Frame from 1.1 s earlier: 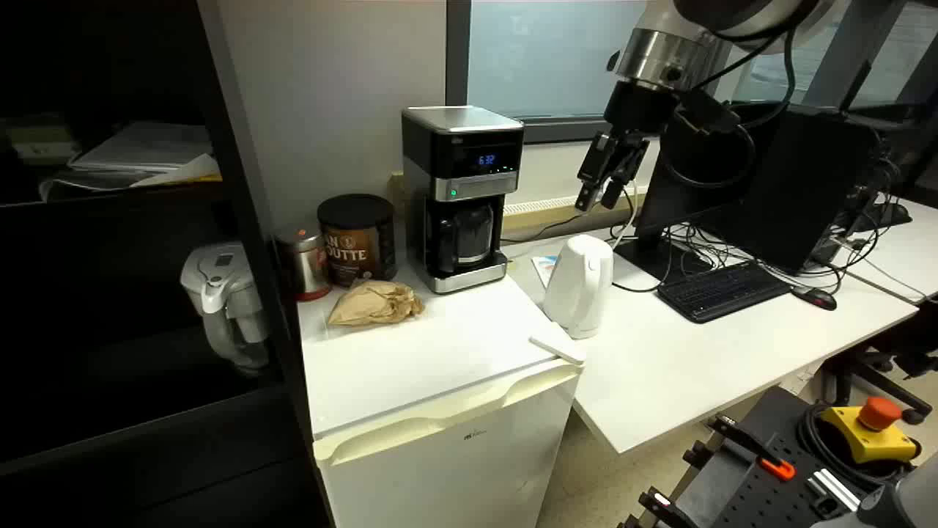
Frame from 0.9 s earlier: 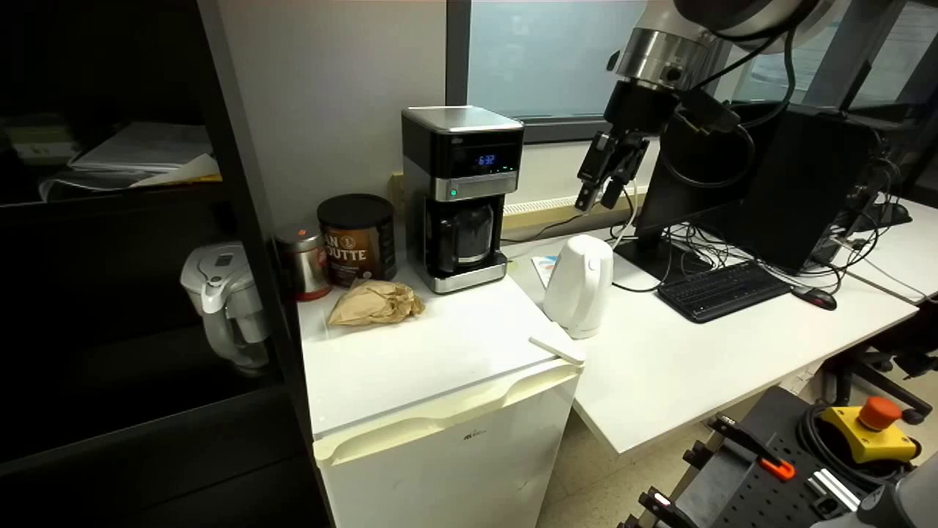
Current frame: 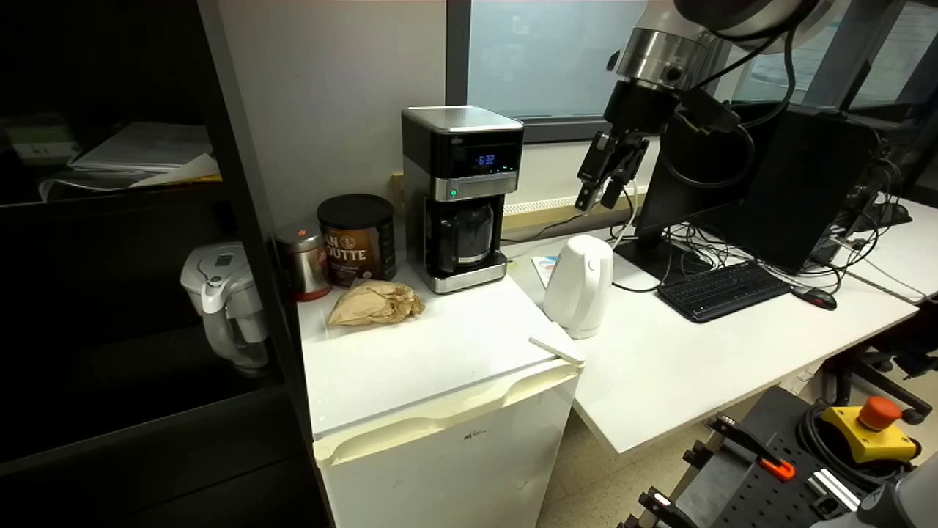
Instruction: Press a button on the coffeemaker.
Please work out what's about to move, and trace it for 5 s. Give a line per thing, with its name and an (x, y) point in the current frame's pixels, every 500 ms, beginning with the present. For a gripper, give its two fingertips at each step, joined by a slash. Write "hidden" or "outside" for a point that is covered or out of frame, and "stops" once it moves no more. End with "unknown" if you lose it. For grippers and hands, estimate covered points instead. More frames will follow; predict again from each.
gripper: (606, 206)/(582, 213) (600, 204)/(574, 212) (570, 194)/(545, 213) (570, 178)/(547, 207) (571, 175)/(558, 193) (549, 178)/(549, 179) (541, 176)/(540, 177) (536, 196)/(535, 197) (524, 192)/(523, 194) (513, 181)/(512, 183) (513, 176)/(511, 177)

